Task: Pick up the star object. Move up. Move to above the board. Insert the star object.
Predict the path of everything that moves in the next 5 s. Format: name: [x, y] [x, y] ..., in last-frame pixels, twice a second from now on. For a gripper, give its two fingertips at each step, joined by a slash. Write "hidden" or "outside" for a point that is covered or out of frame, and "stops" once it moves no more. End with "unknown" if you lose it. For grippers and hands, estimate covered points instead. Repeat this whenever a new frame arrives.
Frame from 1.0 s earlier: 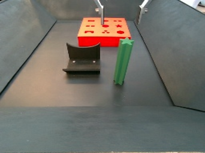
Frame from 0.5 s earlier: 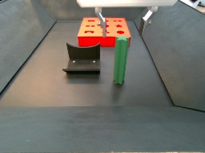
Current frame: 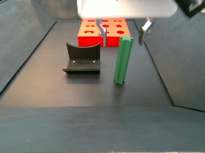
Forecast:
green star peg: [123, 60] [121, 60] [121, 60] [121, 61] [122, 55] [121, 42] [115, 25] [112, 13] [114, 7] [114, 2] hidden
gripper: [107, 45]/[138, 44] [112, 53]/[130, 52] [114, 52]/[128, 52] [115, 54]/[128, 53] [115, 49]/[129, 48] [115, 33]/[130, 33] [107, 6]/[125, 7] outside outside outside outside

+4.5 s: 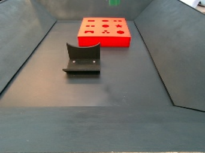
green star peg: [114, 2] hidden hidden hidden hidden [115, 8] [116, 8] [117, 9] [118, 10] [119, 12] [119, 12]
gripper: outside outside outside outside outside outside outside outside outside [115, 1]/outside [115, 1]/outside

